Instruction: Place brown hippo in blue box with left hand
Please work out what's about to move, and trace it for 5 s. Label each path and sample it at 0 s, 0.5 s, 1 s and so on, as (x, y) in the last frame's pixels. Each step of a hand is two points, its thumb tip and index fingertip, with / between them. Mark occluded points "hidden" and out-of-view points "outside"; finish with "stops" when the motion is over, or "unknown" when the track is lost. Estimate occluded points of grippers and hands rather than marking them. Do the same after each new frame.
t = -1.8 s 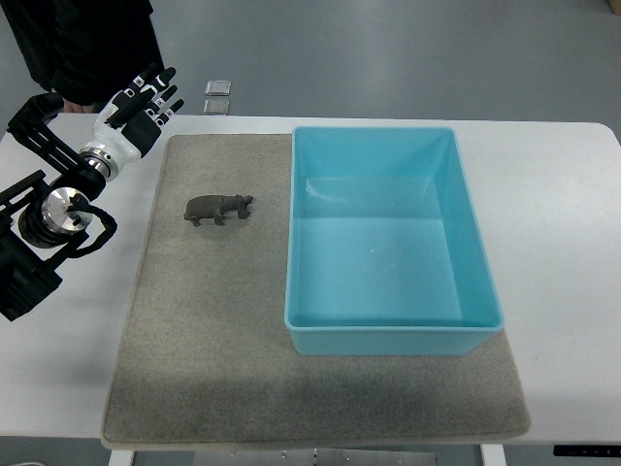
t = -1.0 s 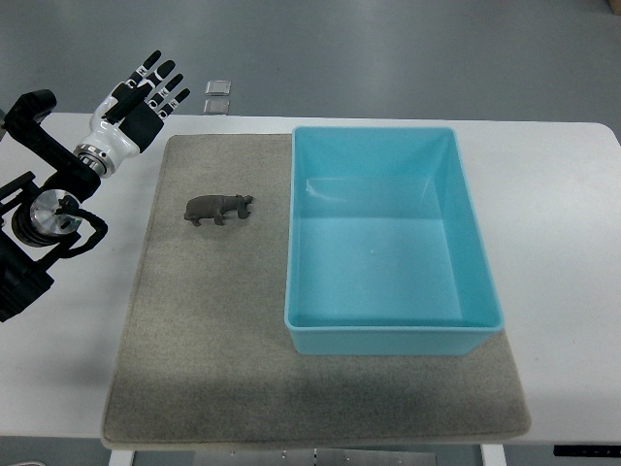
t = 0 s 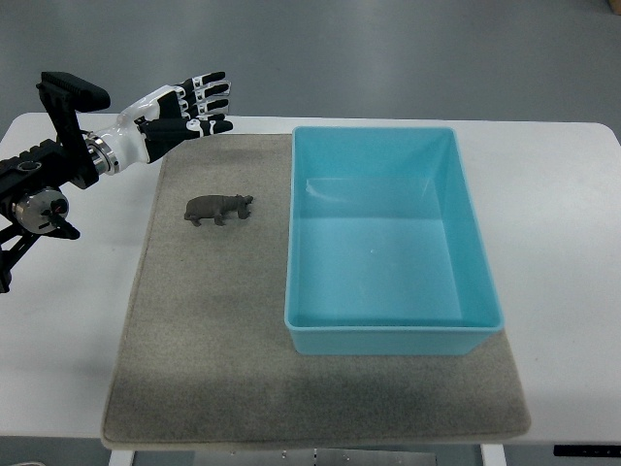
left robot hand: (231, 125)/(224, 75) (217, 124)/(214, 72) (213, 153)/(220, 103) (209, 182)/(227, 133) (206, 211)/(233, 163) (201, 215)/(229, 165) (196, 219)/(225, 166) (196, 225)/(223, 172) (202, 224)/(227, 177) (207, 222)/(230, 182) (211, 215)/(231, 185)

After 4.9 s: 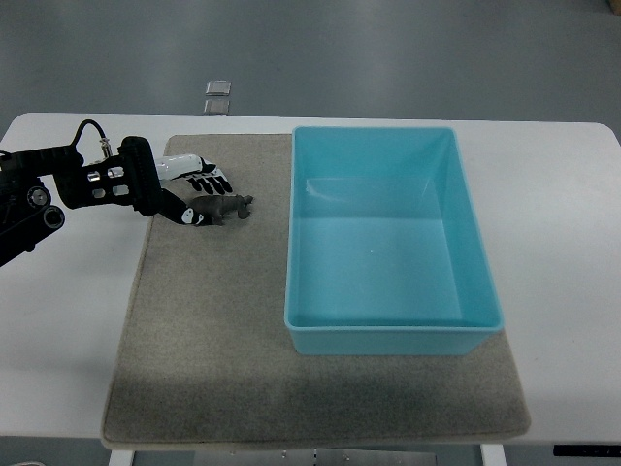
brown toy hippo: (217, 208) (219, 179) (221, 150) (294, 145) (373, 195) (395, 239) (394, 254) (394, 261) stops
left robot hand: (211, 221)/(231, 190) (213, 192)/(232, 164) (215, 162)/(233, 138) (285, 157)/(305, 133) (363, 206)/(385, 184) (386, 247)/(409, 228) (385, 262)/(408, 244) (380, 271)/(424, 224) (393, 234)/(438, 157) (369, 154)/(386, 82) (317, 65)/(297, 12)

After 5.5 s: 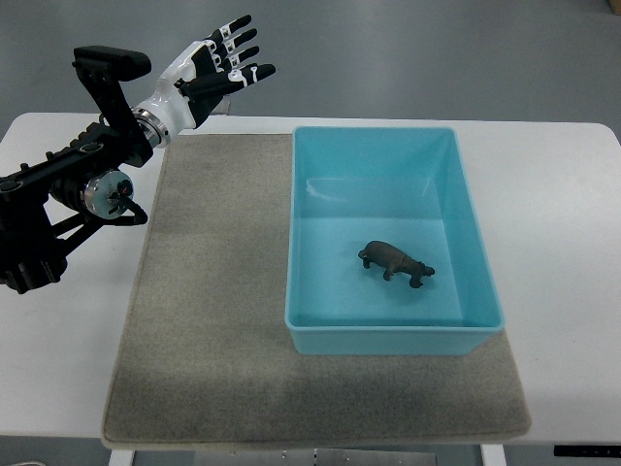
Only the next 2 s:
left robot hand: (274, 69)/(249, 17) (236, 70)/(208, 36) (204, 73)/(173, 55) (190, 78)/(158, 65) (175, 72)/(140, 57)

